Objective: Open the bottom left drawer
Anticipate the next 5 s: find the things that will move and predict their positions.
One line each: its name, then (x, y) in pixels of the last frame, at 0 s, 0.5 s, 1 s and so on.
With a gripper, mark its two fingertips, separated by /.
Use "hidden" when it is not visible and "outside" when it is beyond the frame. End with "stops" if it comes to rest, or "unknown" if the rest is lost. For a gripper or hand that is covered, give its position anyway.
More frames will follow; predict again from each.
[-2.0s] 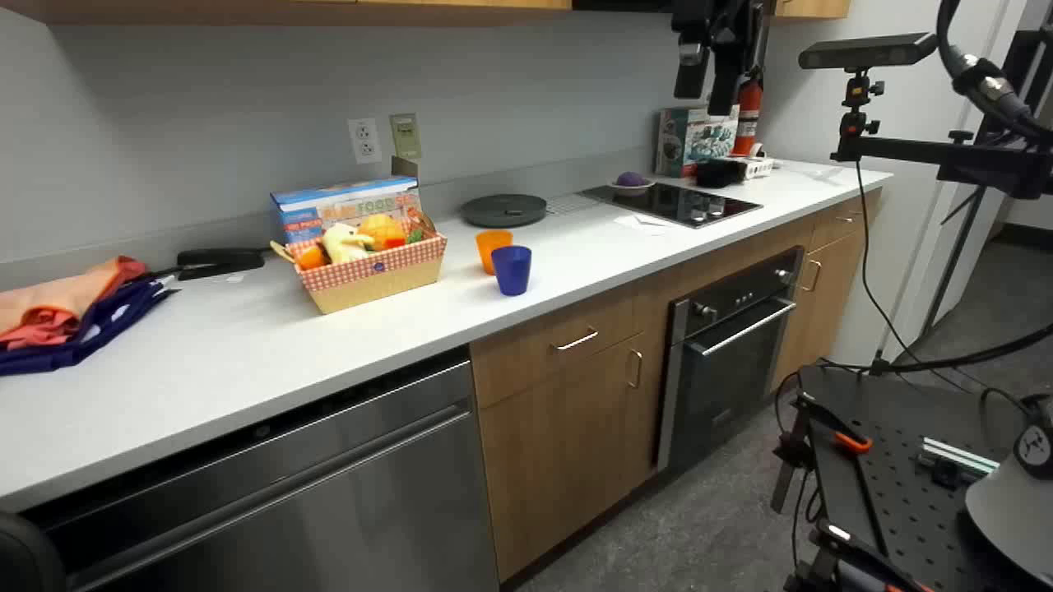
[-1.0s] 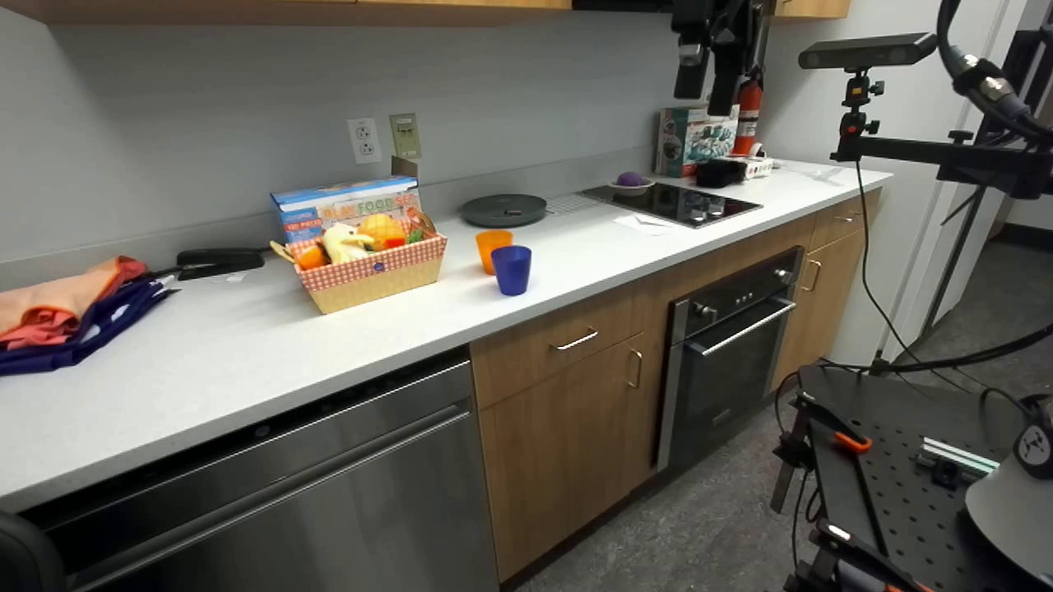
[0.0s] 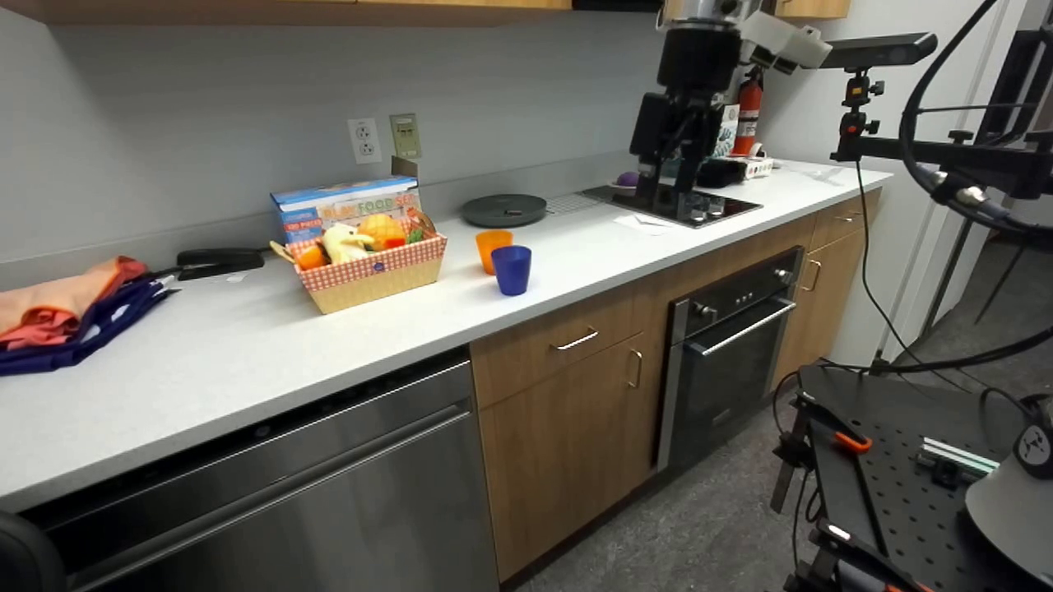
gripper: (681, 190)/(646, 197) (666, 222)/(627, 231) (664, 247)/(624, 258) (662, 252)/(622, 263) (667, 262)/(626, 274) (666, 299)/(623, 307) (644, 319)/(599, 319) (638, 328)/(595, 324) (634, 346)/(593, 338) (621, 348)/(581, 337) (617, 349)/(578, 337)

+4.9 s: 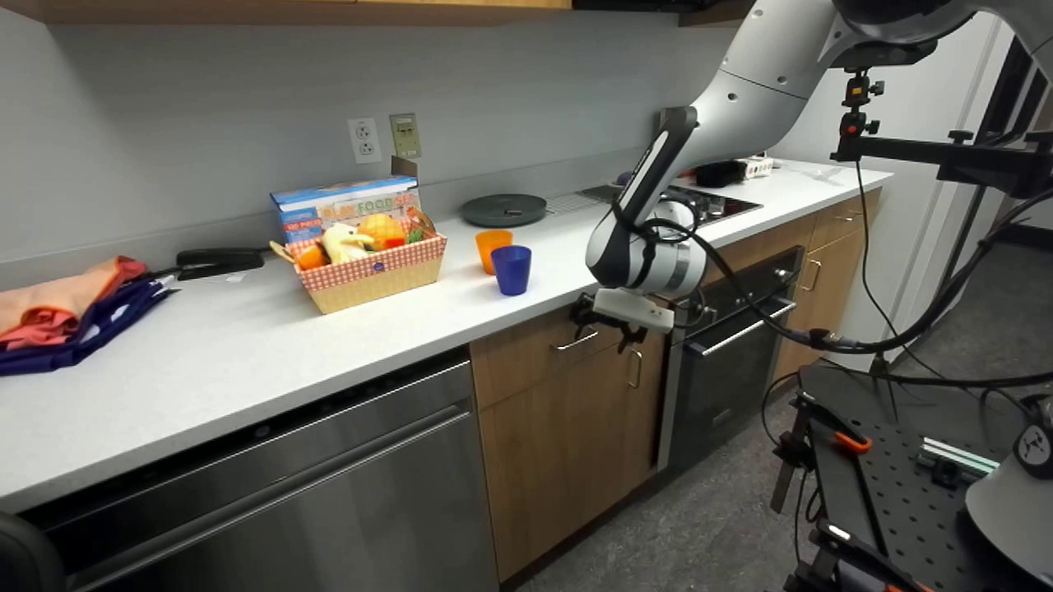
wooden drawer with metal handle: (558, 342) (558, 342) (559, 343) (566, 348) (573, 354) stops
gripper: (618, 349)/(578, 337) (618, 351)/(579, 339) (619, 352)/(580, 340) (632, 358)/(591, 347) (647, 364)/(605, 355) (659, 337)/(616, 334) (653, 301)/(610, 298) (649, 292)/(608, 288) (632, 290)/(592, 292) (617, 297)/(578, 301) (613, 309)/(575, 315)

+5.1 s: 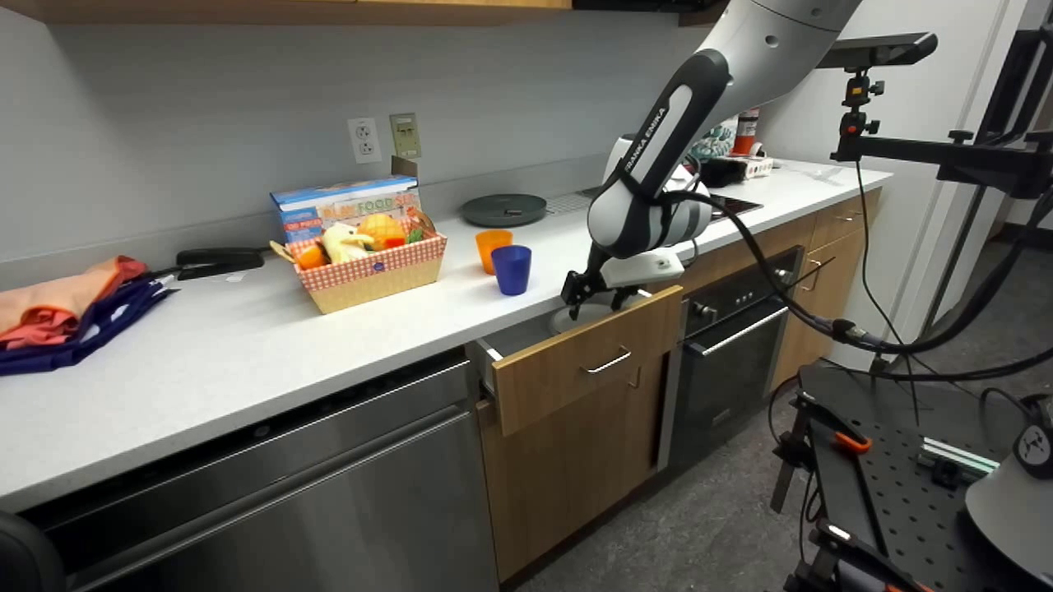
wooden drawer with metal handle: (577, 357) (583, 361) (598, 374) (616, 388) (633, 403) (642, 409) stops
stack of white plates: (591, 326) (597, 330) (617, 342) (641, 357) (667, 375) (680, 381) stops
gripper: (613, 310)/(575, 316) (619, 318)/(580, 325) (650, 340)/(610, 350) (690, 349)/(650, 367) (736, 355)/(695, 379) (774, 367)/(731, 394) (784, 373)/(741, 401) (757, 356)/(714, 378) (743, 327)/(700, 343) (738, 303)/(699, 315) (737, 291)/(699, 302)

